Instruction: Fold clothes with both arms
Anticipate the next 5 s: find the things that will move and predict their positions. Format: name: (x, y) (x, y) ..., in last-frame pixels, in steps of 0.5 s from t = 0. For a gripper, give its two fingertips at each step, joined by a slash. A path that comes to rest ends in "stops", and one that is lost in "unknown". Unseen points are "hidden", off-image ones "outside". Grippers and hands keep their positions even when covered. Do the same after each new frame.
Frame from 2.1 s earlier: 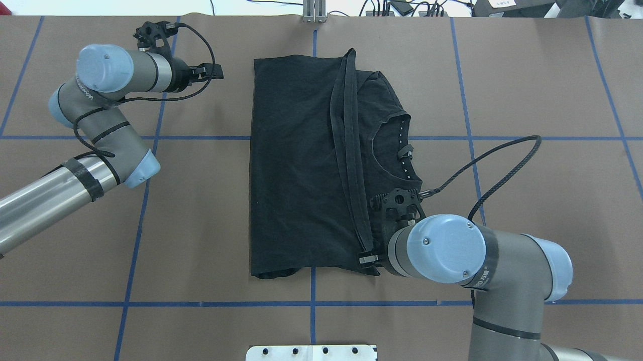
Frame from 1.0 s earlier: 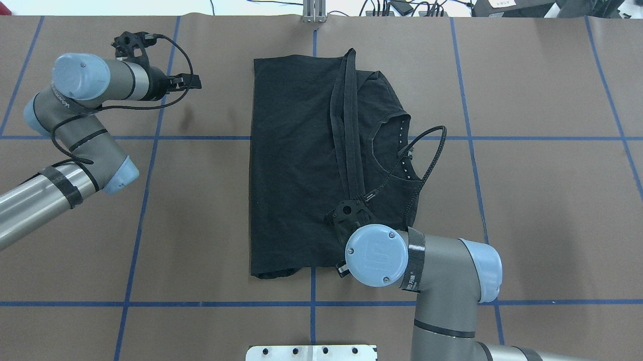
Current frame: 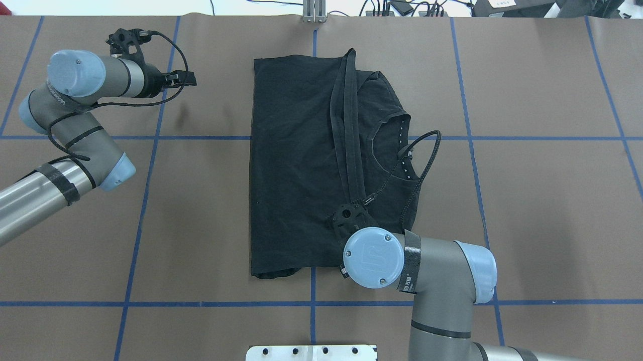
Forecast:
black t-shirt: (330, 166) (331, 167) (334, 174) (338, 181) (340, 186) stops
robot's right gripper: (370, 255)/(371, 255) (387, 252)/(388, 252) (403, 276)/(403, 276) (402, 274)/(409, 272) (393, 261)/(420, 265) (381, 253)/(404, 266) (381, 250)/(403, 265) (391, 253)/(413, 268) (392, 256)/(413, 272) (394, 257)/(416, 273) (399, 261)/(413, 271)

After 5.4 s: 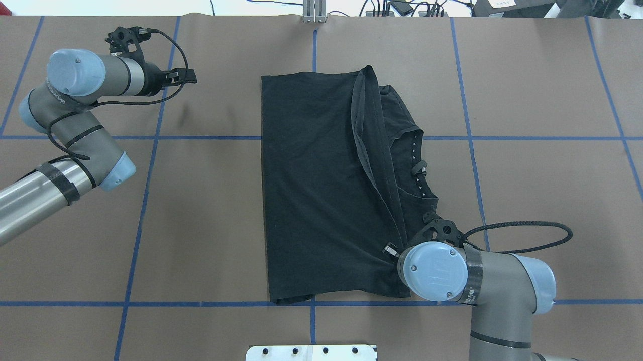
black t-shirt: (342, 189) (342, 190) (342, 191) (343, 194) (345, 198) (345, 198) (345, 198) (345, 198) (346, 200) (349, 182) (351, 158)
robot's left gripper: (165, 85)/(195, 80) (166, 85)/(196, 79) (173, 95)/(201, 83) (195, 166)/(218, 145) (236, 258)/(255, 230) (252, 303)/(270, 279) (261, 317)/(278, 296) (270, 308)/(274, 304) (273, 305)/(274, 304) (277, 282)/(277, 281) (272, 179)/(272, 179)
robot's right gripper: (405, 265)/(408, 267) (402, 269)/(403, 270) (402, 272)/(403, 273) (406, 276)/(408, 277) (405, 278)/(406, 279) (403, 278)/(405, 280) (403, 279)/(404, 280) (403, 279)/(405, 280) (404, 279)/(405, 280) (414, 263)/(415, 264) (417, 175)/(418, 176)

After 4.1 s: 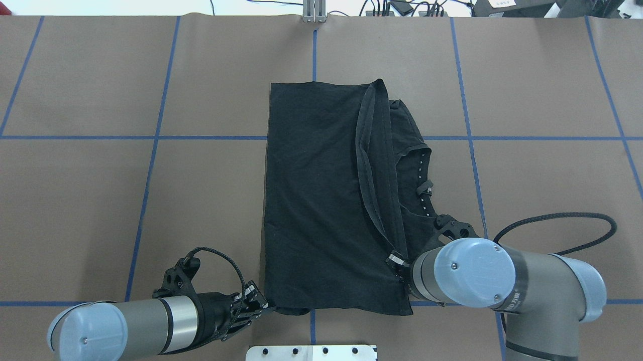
black t-shirt: (347, 201) (349, 176) (351, 152) (349, 138) (346, 129) (341, 127) (337, 125) stops
robot's left gripper: (274, 304)/(274, 304) (276, 258)/(276, 258) (270, 158)/(270, 158) (263, 101)/(263, 101) (255, 57)/(256, 56) (236, 33)/(257, 8) (221, 32)/(248, 9) (126, 56)/(158, 55) outside/(27, 69) outside outside
robot's right gripper: (405, 279)/(406, 280) (417, 247)/(418, 248) (415, 152)/(416, 153) (402, 93)/(403, 94) (392, 71)/(394, 72) (378, 30)/(400, 48) (398, 11)/(426, 34) (505, 33)/(539, 49) (633, 56)/outside outside outside

